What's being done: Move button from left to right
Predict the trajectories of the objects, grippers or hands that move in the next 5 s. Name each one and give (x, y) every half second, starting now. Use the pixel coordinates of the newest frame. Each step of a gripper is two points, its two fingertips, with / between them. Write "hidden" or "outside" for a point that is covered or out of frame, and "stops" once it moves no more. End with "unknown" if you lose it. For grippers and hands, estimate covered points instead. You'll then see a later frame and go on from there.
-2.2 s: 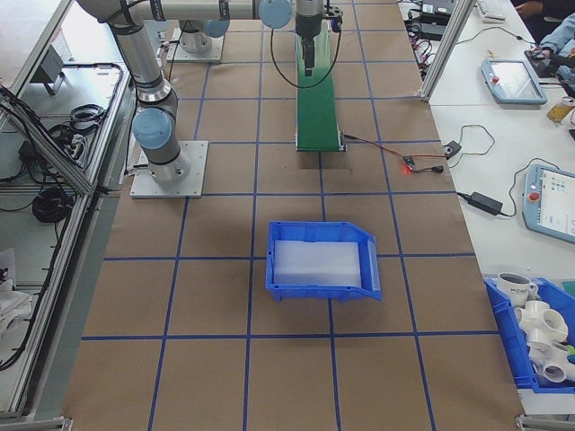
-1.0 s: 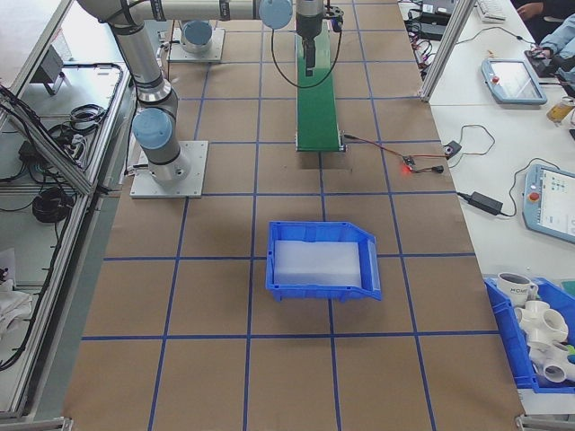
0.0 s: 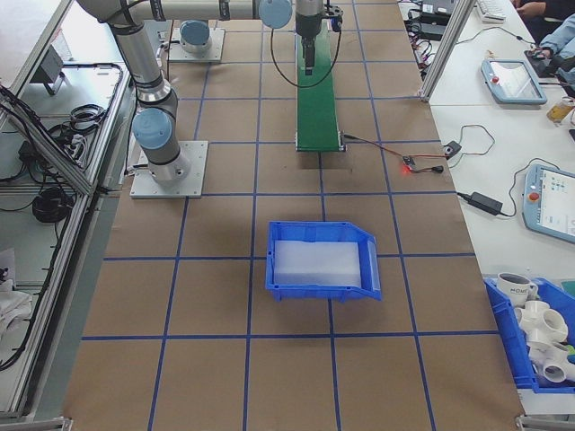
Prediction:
green-capped push button: hidden hidden hidden hidden hidden hidden (314, 59) (314, 64) (314, 71) (314, 79) (315, 87)
black two-finger gripper: (308, 75)/(308, 71) (308, 75)/(308, 71) (308, 75)/(308, 71) (309, 75)/(309, 71) (311, 78)/(311, 73) (315, 82)/(315, 77) (319, 86)/(319, 81) (321, 91)/(321, 86) (323, 96)/(323, 91) (325, 101)/(325, 95) (322, 102)/(321, 96)

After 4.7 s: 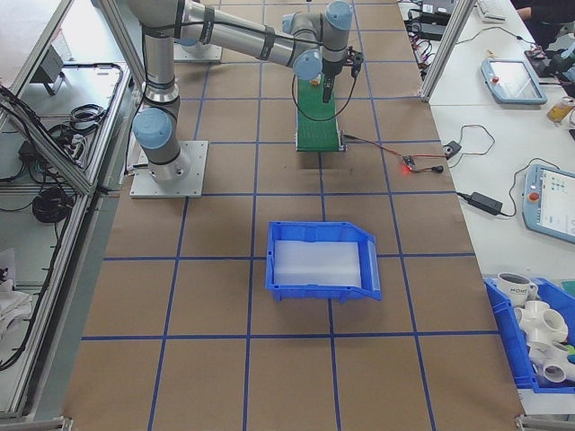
green-capped push button: (314, 81) (315, 90) (316, 99) (316, 110) (321, 116) (326, 120) (332, 145) (335, 173) (331, 202) (325, 235) (321, 261)
black two-finger gripper: (325, 102)/(326, 97) (321, 102)/(319, 96) (317, 104)/(314, 98) (317, 114)/(314, 109) (322, 121)/(320, 116) (329, 127)/(327, 122) (337, 153)/(334, 147) (340, 181)/(337, 175) (337, 210)/(333, 204) (331, 243)/(326, 236) (329, 269)/(319, 259)

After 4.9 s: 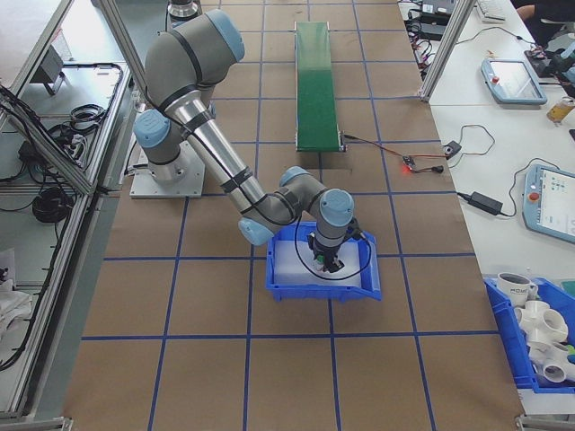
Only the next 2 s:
black two-finger gripper: (327, 269)/(321, 262) (337, 266)/(314, 247) (334, 200)/(314, 182) (331, 134)/(314, 117) (329, 90)/(314, 74)

